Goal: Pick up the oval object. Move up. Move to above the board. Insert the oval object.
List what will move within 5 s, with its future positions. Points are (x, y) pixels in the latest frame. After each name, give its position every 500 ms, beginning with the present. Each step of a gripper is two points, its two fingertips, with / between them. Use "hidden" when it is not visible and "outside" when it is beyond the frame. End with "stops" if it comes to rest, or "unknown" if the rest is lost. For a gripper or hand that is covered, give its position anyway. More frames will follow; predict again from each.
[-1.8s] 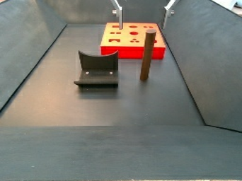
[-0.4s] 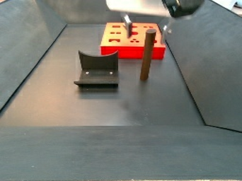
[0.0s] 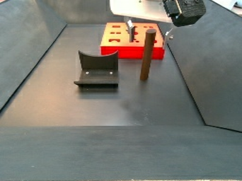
brown oval peg: (147, 54) (146, 54) (146, 55) (146, 51) (138, 35) (128, 20) (126, 10) (131, 3) hidden hidden (133, 2)
gripper: (133, 41)/(162, 47) (141, 43)/(153, 46) (141, 44)/(154, 47) (140, 42)/(153, 44) (140, 23)/(155, 25) outside outside outside outside outside outside

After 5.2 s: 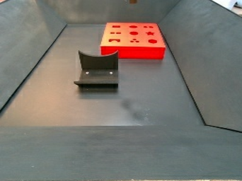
brown oval peg: (133, 2) (133, 4) (133, 6) (133, 9) (133, 10) (133, 11) (134, 12) (135, 12) (132, 13) (131, 14) (130, 14)
gripper: outside outside outside outside outside outside outside outside/(136, 1) (131, 2)/(133, 5) (130, 4)/(132, 7) (128, 4)/(130, 7)

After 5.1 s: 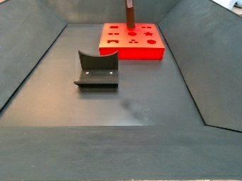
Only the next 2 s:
brown oval peg: (130, 14) (129, 14) (132, 16) (136, 16) (136, 16)
gripper: (128, 4)/(130, 7) (127, 4)/(129, 8) (129, 9)/(131, 12) (136, 9)/(138, 12) (134, 10)/(135, 13)

